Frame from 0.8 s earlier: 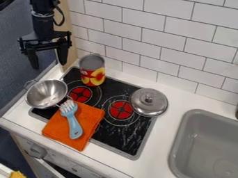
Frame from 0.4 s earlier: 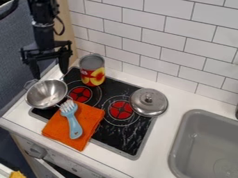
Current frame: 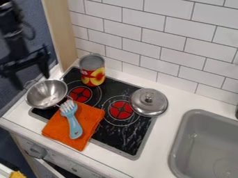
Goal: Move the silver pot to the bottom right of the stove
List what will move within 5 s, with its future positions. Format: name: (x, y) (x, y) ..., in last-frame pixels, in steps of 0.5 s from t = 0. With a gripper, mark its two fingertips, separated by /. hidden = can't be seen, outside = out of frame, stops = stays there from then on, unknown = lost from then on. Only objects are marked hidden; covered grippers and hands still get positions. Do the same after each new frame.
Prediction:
silver pot: (47, 94) (47, 94) (47, 94) (48, 94) (52, 95) (50, 95) (67, 89) (98, 106) (112, 118) (120, 127) (125, 132)
blue scrub brush: (71, 119) (71, 119) (71, 119) (71, 119) (71, 123) (70, 127) stops
black robot gripper: (20, 89)/(48, 78) (19, 104)/(43, 90) (21, 114)/(42, 100) (31, 114)/(46, 105) (35, 109)/(41, 103) (32, 105)/(38, 100) (45, 99)/(51, 94) (73, 115)/(80, 111) (86, 129)/(95, 125) (94, 139)/(105, 134) (99, 145)/(110, 140)

